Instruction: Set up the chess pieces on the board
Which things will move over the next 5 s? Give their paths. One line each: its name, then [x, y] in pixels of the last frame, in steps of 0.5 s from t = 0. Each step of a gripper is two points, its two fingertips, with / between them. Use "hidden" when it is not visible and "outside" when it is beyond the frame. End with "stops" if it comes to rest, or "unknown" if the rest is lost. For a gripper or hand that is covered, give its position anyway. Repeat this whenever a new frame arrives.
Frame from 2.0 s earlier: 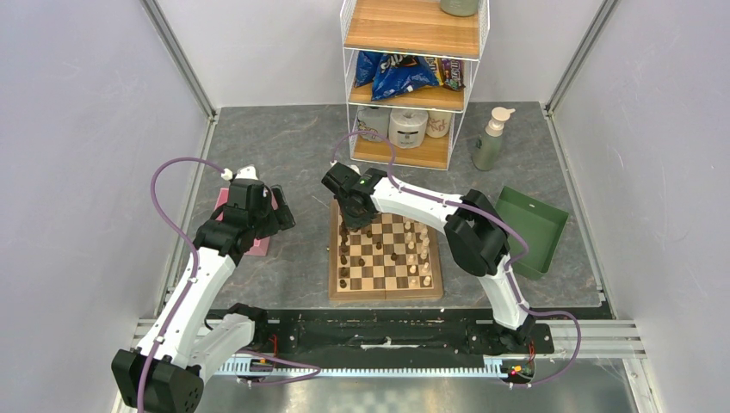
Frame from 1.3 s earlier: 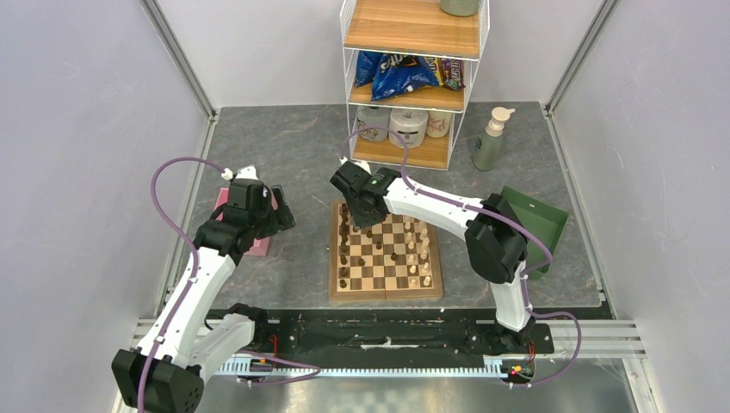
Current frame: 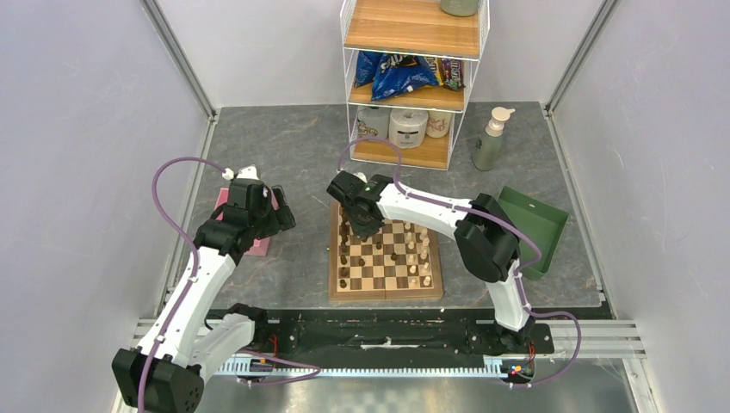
dark chess pawn: hidden hidden hidden hidden hidden [376, 210] [376, 210] [371, 220] [359, 243] [356, 250] [356, 251]
robot's right gripper: [364, 236]/[365, 236] [359, 239]/[360, 239] [355, 237]/[356, 236] [352, 237]/[364, 232] [369, 212]/[382, 209] [372, 209]/[380, 207] [376, 207]/[378, 207] [370, 221]/[371, 220] [358, 241]/[360, 241] [357, 248]/[359, 248] [352, 251]/[360, 248]

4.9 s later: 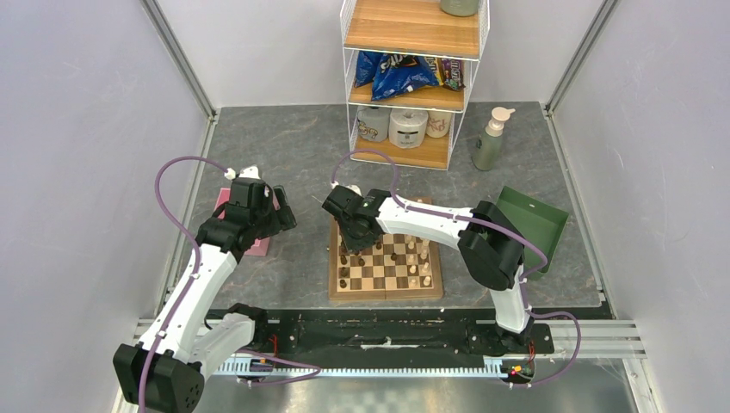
robot's right gripper: [353, 250]/[359, 248] [354, 250]/[365, 246] [357, 260]/[361, 258] [359, 263]/[363, 261] [357, 261]/[359, 260] [354, 263]/[360, 261] [357, 245]/[367, 242] [374, 240]/[384, 237] [378, 242]/[381, 242] [376, 252]/[377, 252] [359, 269]/[360, 268]

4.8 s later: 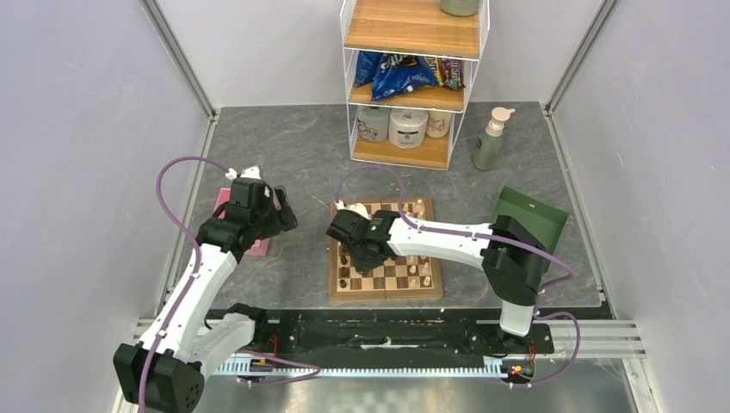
dark chess pawn: [394, 257] [394, 257] [394, 257] [394, 257] hidden hidden hidden hidden [356, 284] stops
robot's right gripper: [364, 268]/[365, 268] [356, 269]/[358, 268] [352, 270]/[359, 267] [368, 252]/[381, 249] [386, 254]/[397, 251] [393, 254]/[394, 253] [374, 275]/[375, 275] [357, 281]/[358, 281] [354, 282]/[357, 280] [350, 280]/[360, 275] [357, 266]/[371, 259]

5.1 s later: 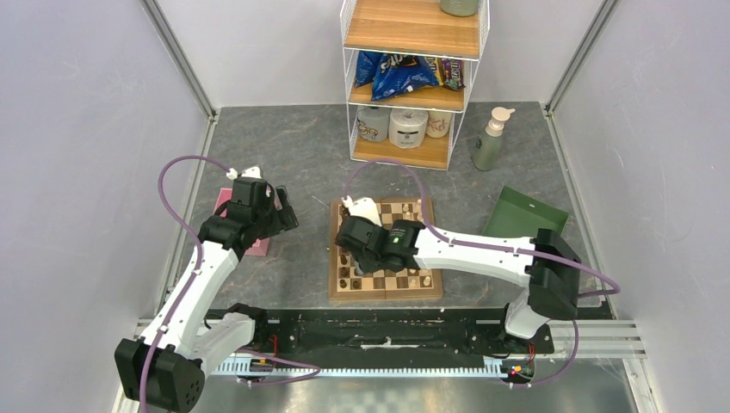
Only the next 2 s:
robot's left gripper: [265, 228]/[294, 219] [264, 228]/[294, 219] [266, 230]/[297, 220] [259, 225]/[290, 215] [241, 184]/[274, 171]
robot's right gripper: [361, 263]/[376, 256] [412, 215]/[445, 215] [461, 178]/[492, 192] [487, 197]/[521, 209] [475, 194]/[507, 207]

